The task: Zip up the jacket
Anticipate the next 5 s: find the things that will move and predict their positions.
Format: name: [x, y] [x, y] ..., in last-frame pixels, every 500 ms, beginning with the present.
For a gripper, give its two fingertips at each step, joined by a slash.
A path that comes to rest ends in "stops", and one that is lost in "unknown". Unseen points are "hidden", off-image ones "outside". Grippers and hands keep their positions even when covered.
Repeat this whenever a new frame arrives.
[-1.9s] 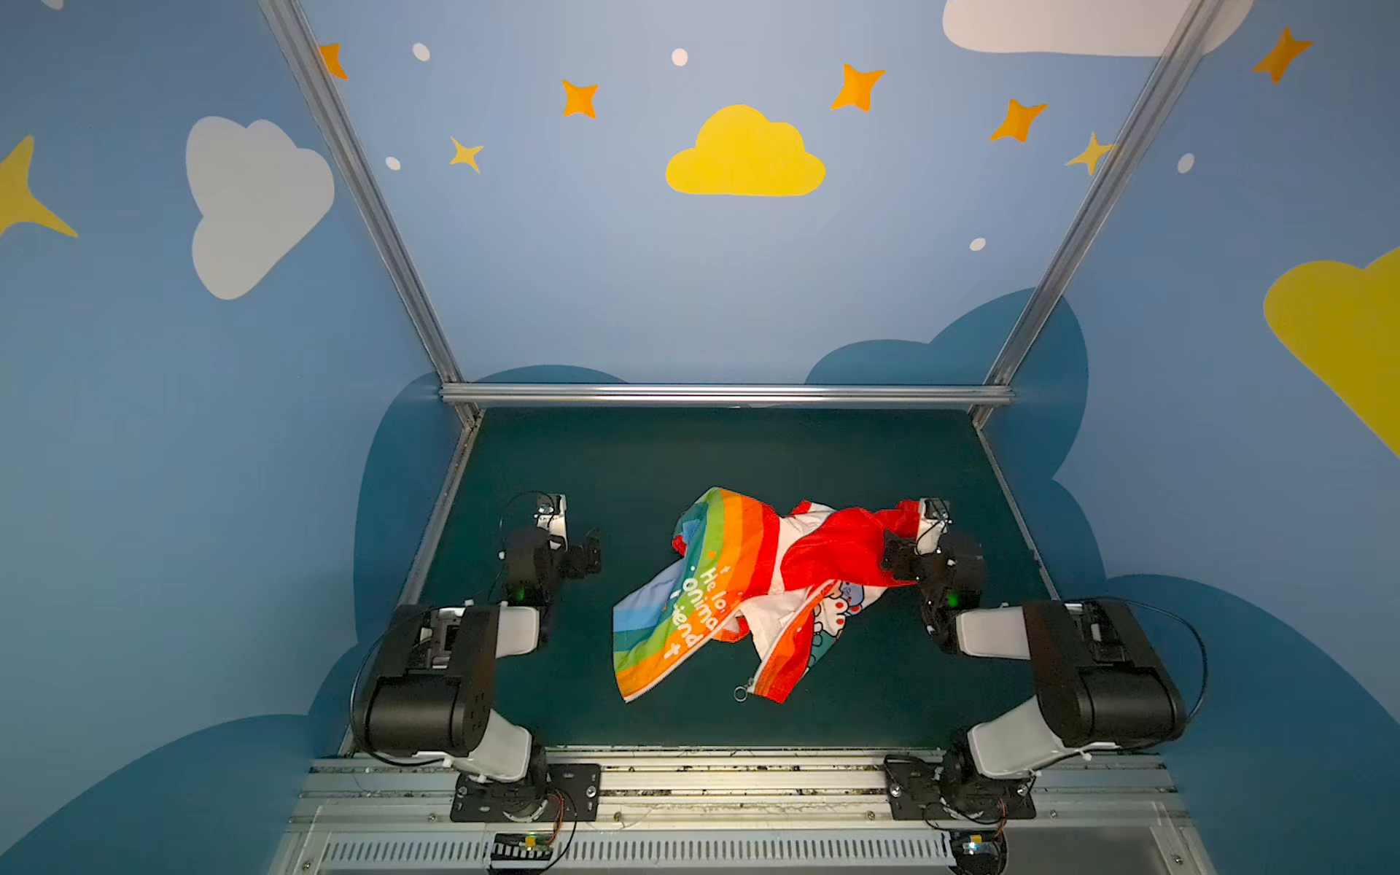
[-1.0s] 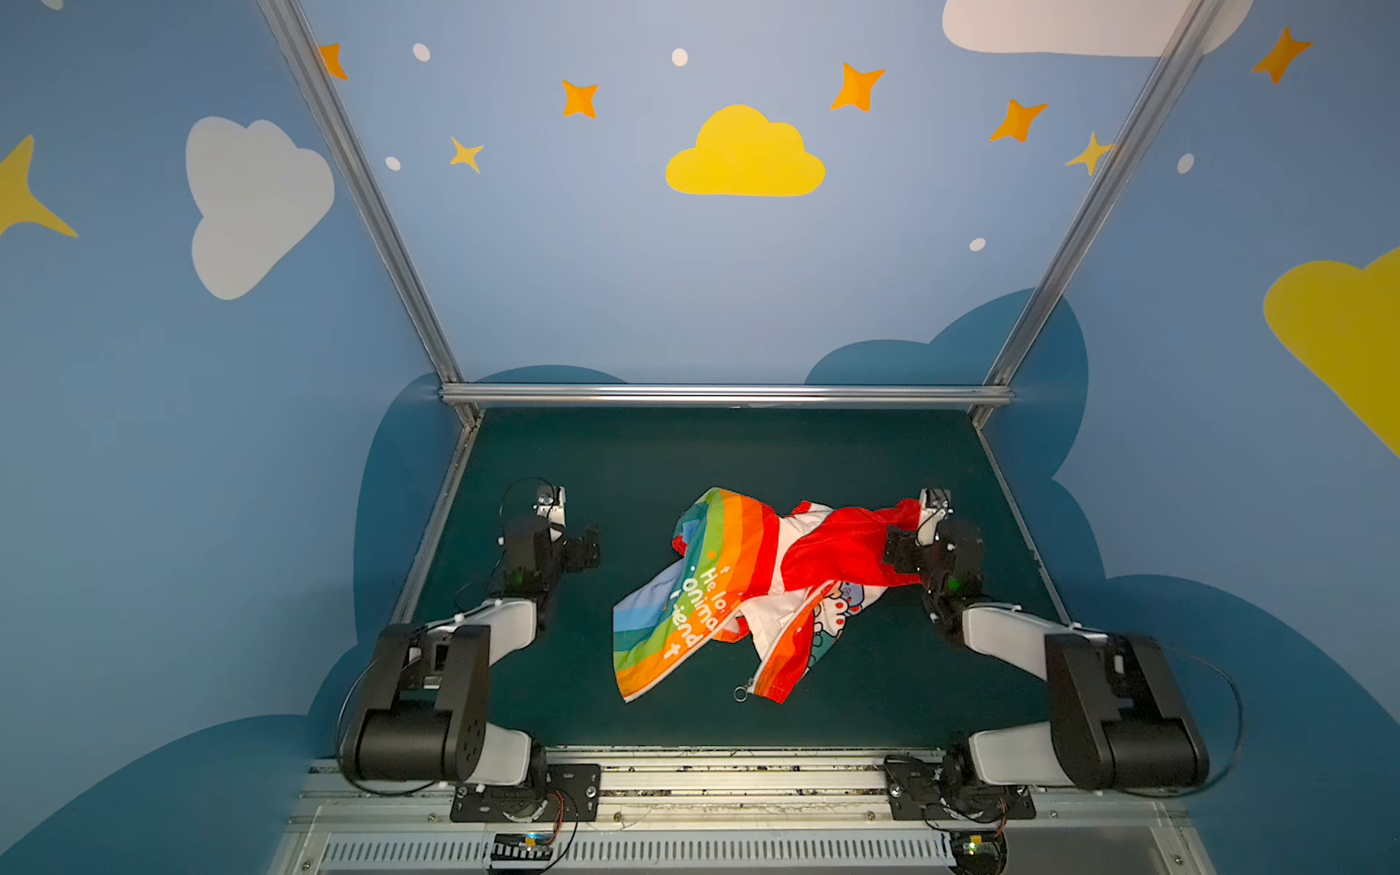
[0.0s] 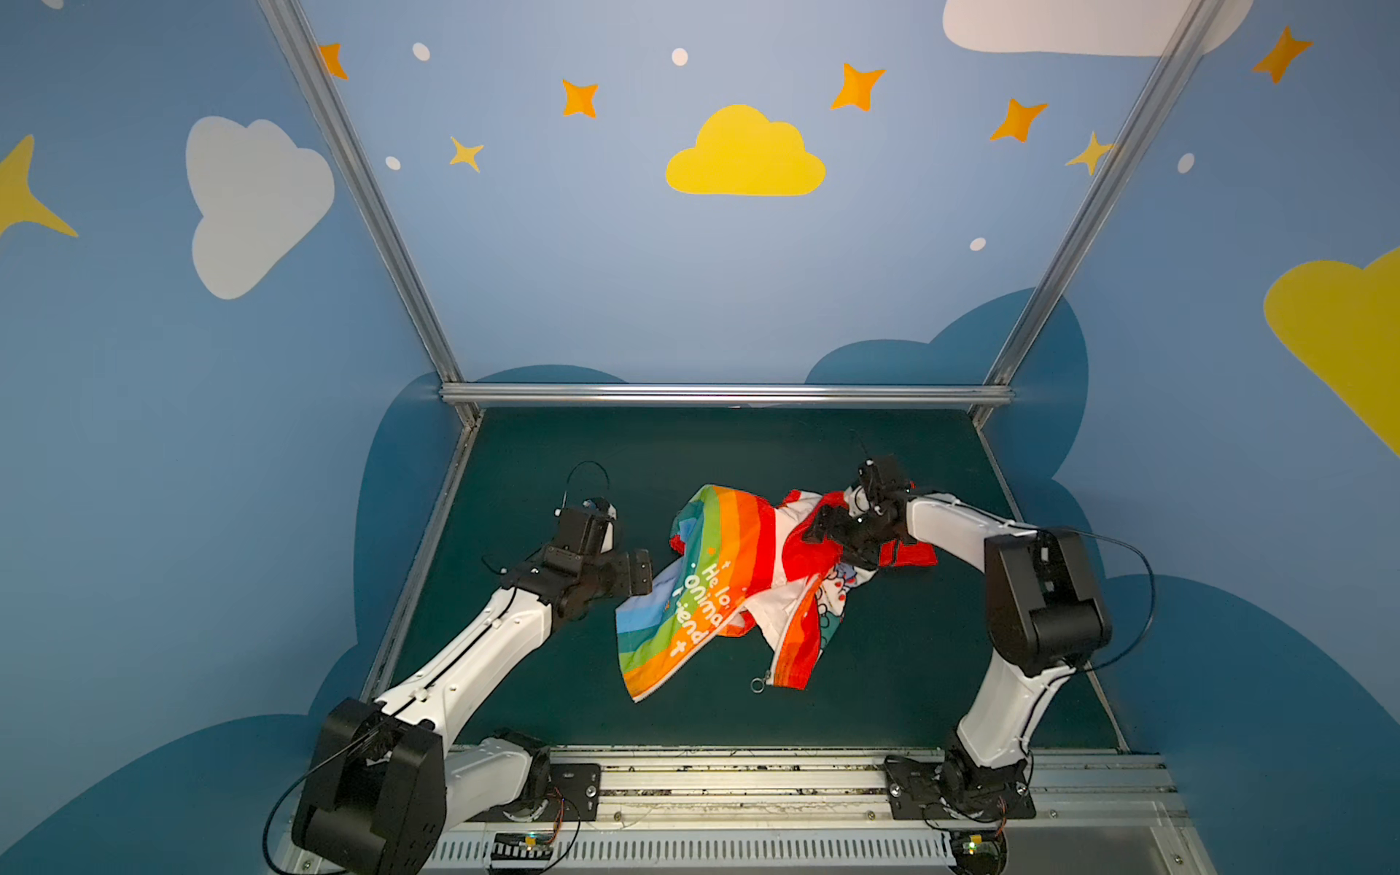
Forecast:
rainbow, red and white jacket: [761, 571] [770, 547] [774, 540] [775, 540] [777, 538] stops
left gripper: [647, 556]/[650, 584] [667, 577]/[667, 606] [720, 606]/[713, 634] [727, 602]/[720, 627] [740, 595]/[738, 604] [745, 585]/[743, 593] [750, 575]/[748, 582] [759, 569]/[757, 575] [731, 549]/[722, 569] [714, 560]/[709, 594] [713, 553]/[721, 596]
right gripper: [812, 521]/[807, 538] [805, 477]/[801, 488] [794, 562]/[783, 584] [774, 610]/[796, 644] [749, 610]/[777, 650] [754, 616]/[779, 650] [759, 623]/[781, 650] [757, 623]/[770, 637] [735, 593]/[739, 599] [720, 578]/[725, 585] [719, 568]/[724, 575]

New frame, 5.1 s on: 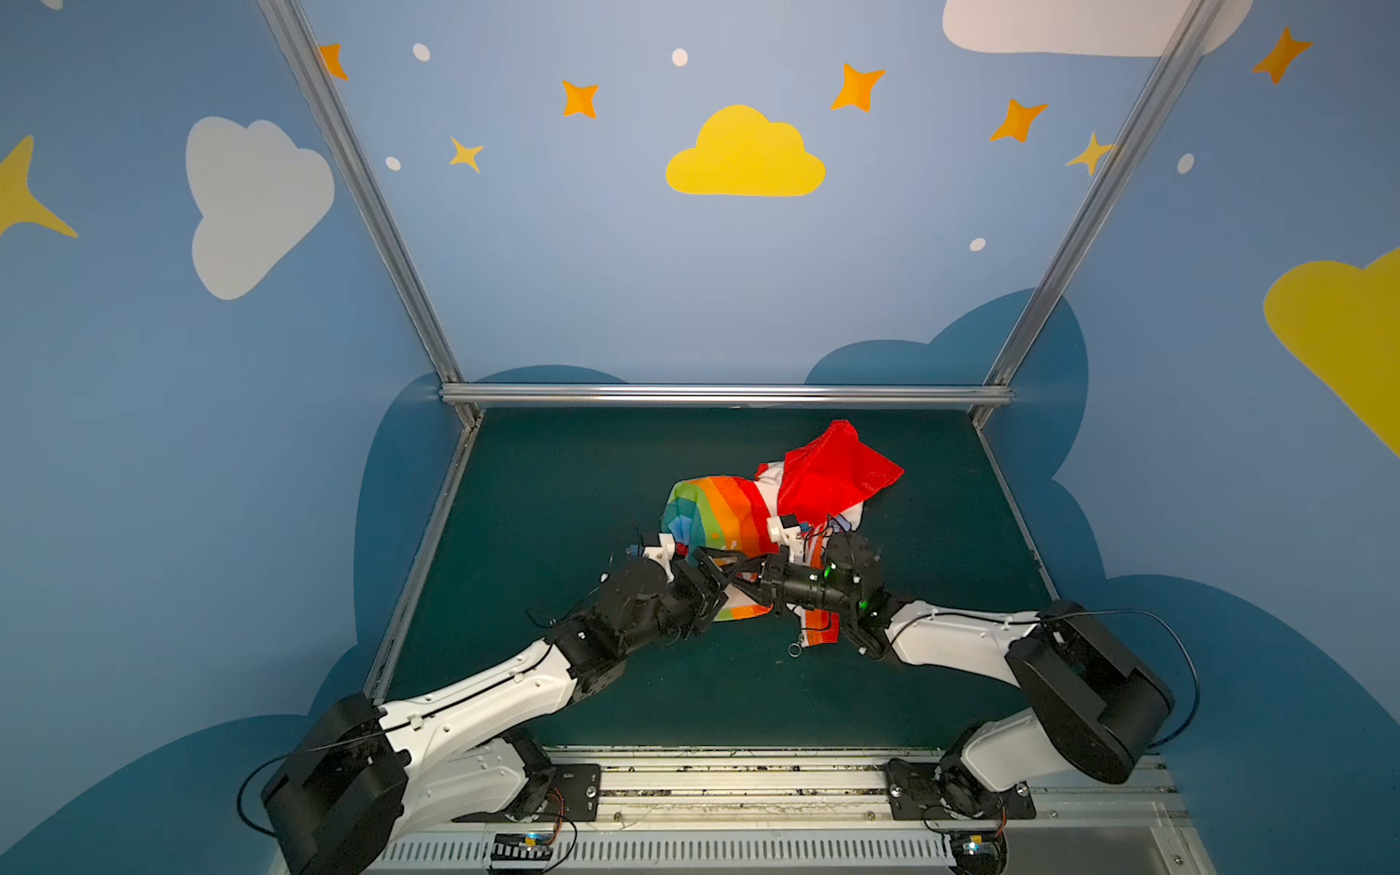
left gripper: [713, 551]/[724, 595] [726, 547]/[717, 575] [704, 556]/[714, 570] [697, 558]/[710, 570] [697, 557]/[710, 569] [700, 556]/[711, 567] [698, 559]/[707, 568] [703, 560]/[708, 565] [701, 564]/[706, 569] stops
right gripper: [720, 567]/[724, 573] [733, 571]/[735, 577] [735, 565]/[737, 572] [721, 557]/[723, 564] [714, 556]/[716, 563] [710, 558]/[712, 564] [709, 558]/[711, 564] [747, 565]/[760, 582] [789, 597]/[806, 620] [805, 612]/[824, 635] [803, 619]/[814, 631]

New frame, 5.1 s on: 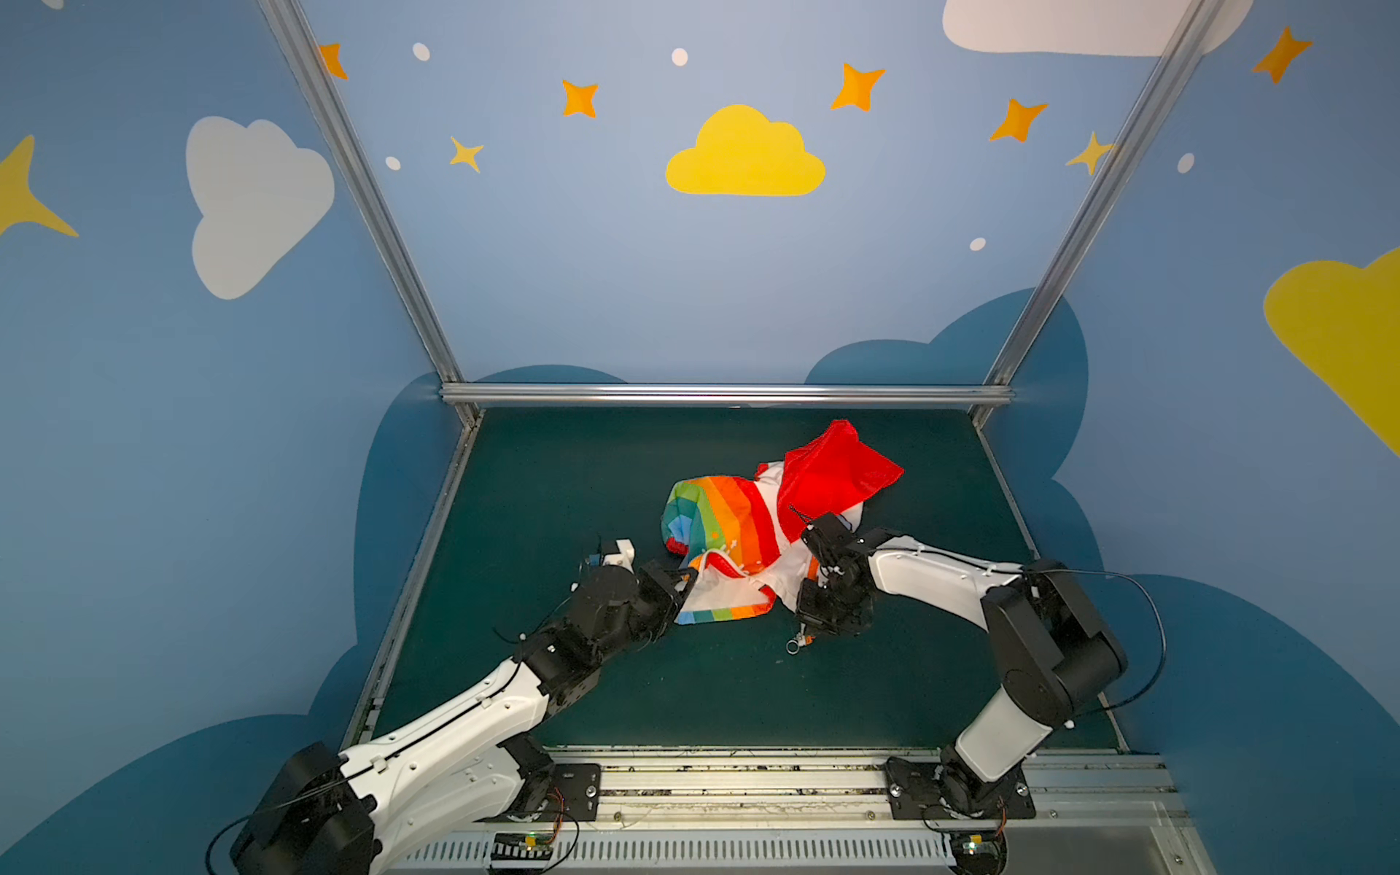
left gripper: [691, 569]/[696, 573] [693, 564]/[698, 569] [703, 528]/[707, 532] [726, 489]/[731, 493] [745, 468]/[750, 472] stops
right gripper: [803, 621]/[812, 630] [783, 584]/[787, 591] [798, 531]/[801, 537] [796, 506]/[798, 513] [787, 490]/[787, 497] [783, 482]/[783, 489] stops

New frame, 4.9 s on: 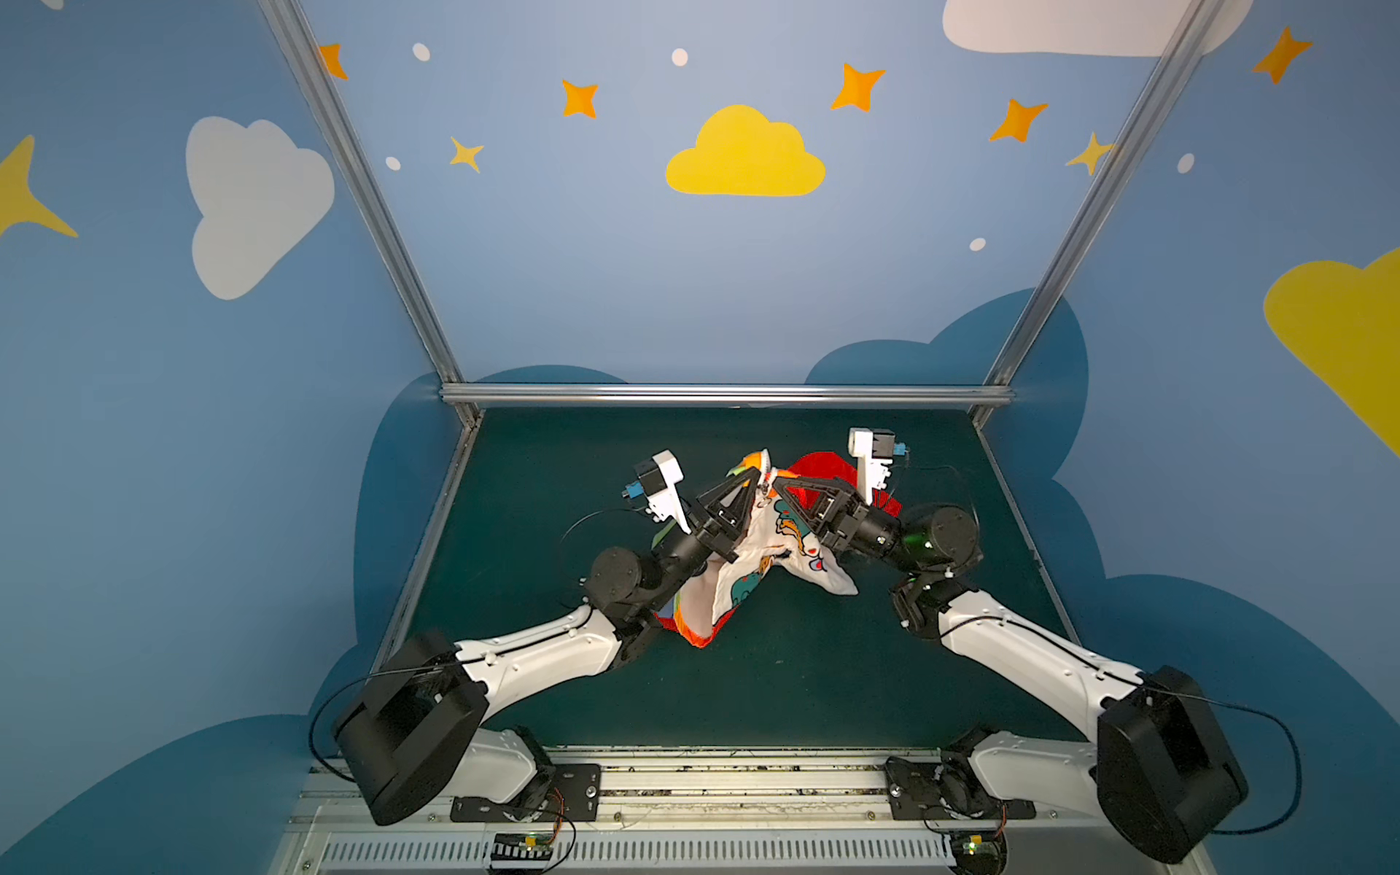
left gripper: [752, 468]/[757, 472] [757, 470]/[761, 475] [759, 472]/[763, 477] [759, 479]/[763, 483] [756, 486]/[760, 490] [738, 496]/[743, 500] [725, 504]/[730, 508] stops
right gripper: [777, 477]/[777, 483] [777, 477]/[777, 483] [777, 475]/[777, 481] [777, 473]/[777, 480] [778, 479]/[780, 487] [787, 510]/[795, 527] [797, 526]/[786, 540] [775, 512]/[775, 533] [758, 507]/[760, 528] [750, 494]/[750, 520] [745, 507]/[747, 528]

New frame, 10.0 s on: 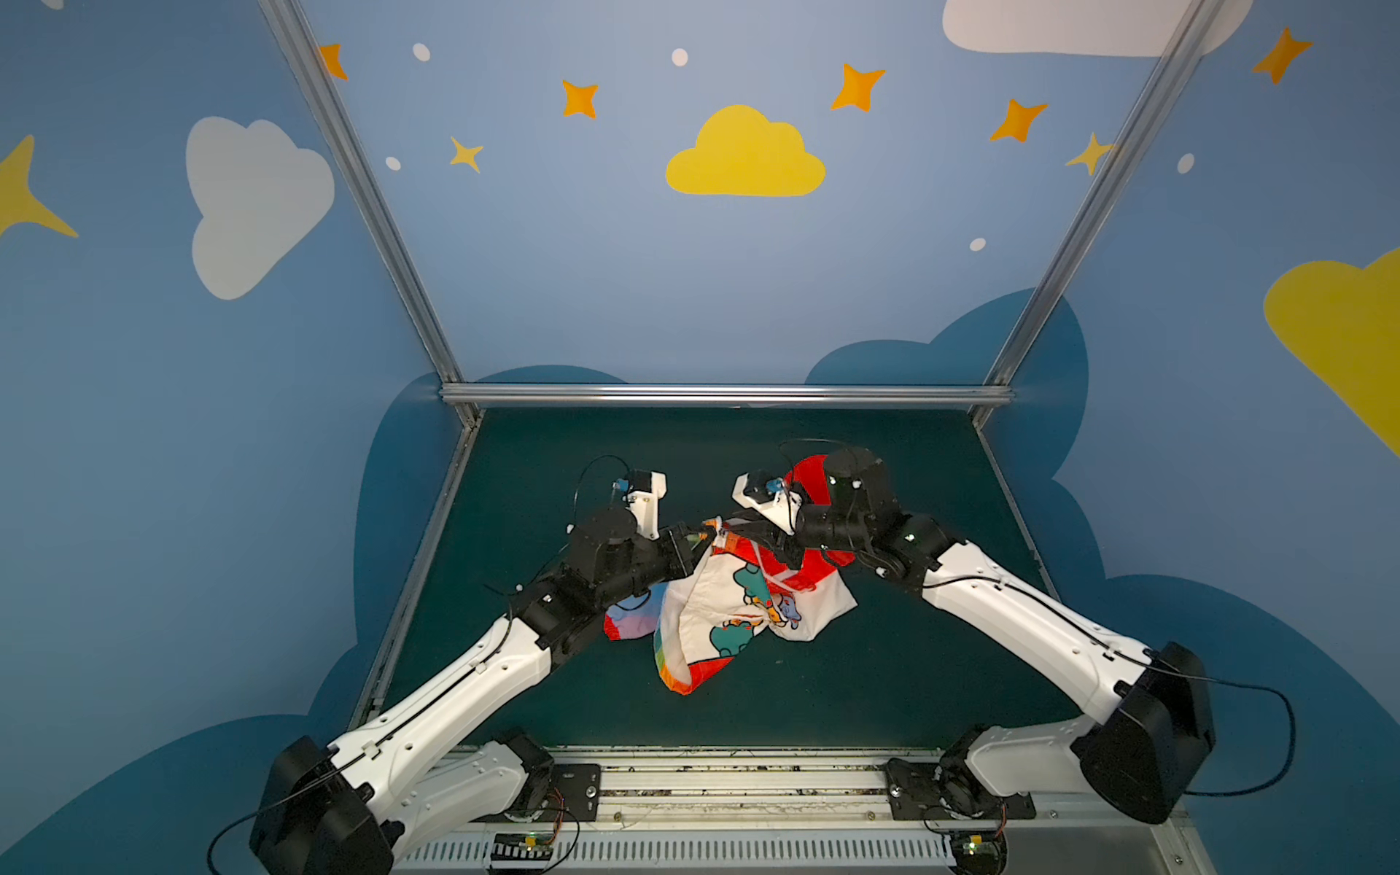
left gripper: [713, 525]/[717, 529] [707, 548]/[708, 554] [696, 564]/[696, 571] [686, 568]/[686, 575] stops
right gripper: [724, 521]/[731, 527] [733, 528]/[734, 541] [719, 550]/[720, 562] [698, 559]/[700, 570] [687, 563]/[690, 574] [682, 566]/[687, 575] [687, 569]/[689, 576] stops

